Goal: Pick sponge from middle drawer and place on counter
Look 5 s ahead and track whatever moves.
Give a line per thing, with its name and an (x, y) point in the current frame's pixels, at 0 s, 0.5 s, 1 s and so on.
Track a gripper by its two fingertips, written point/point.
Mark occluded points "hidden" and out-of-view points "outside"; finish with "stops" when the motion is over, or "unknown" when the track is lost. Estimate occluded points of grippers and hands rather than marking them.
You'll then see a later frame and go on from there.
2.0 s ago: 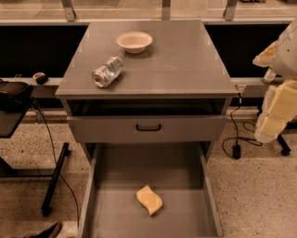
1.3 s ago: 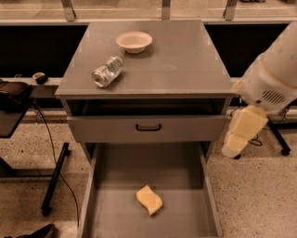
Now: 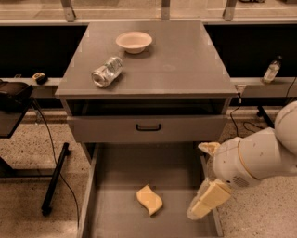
robot gripper: (199, 146)/(191, 216) (190, 157)/(176, 223) (183, 165)/(168, 232) (175, 166)/(163, 233) (154, 174)/(142, 234) (157, 174)/(142, 228) (161, 174)/(143, 225) (169, 176)/(147, 219) (170, 180)/(148, 220) (163, 185)/(144, 219) (153, 192)/(143, 212)

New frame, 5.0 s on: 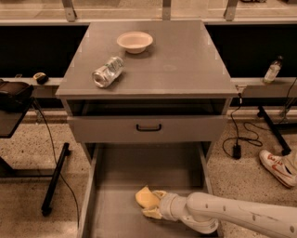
yellow sponge: (148, 200) (150, 195) (153, 189) (160, 177) (176, 151) (185, 131) (181, 124) (181, 99) (180, 72) (174, 69) (170, 74)
robot gripper: (153, 192)/(143, 212) (154, 186)/(146, 206) (156, 180)/(150, 201) (162, 168)/(158, 189) (178, 141)/(175, 164) (187, 120)/(185, 144) (182, 111)/(183, 137) (182, 86)/(183, 112) (180, 59)/(182, 84) (175, 57)/(175, 78) (172, 63)/(170, 81)

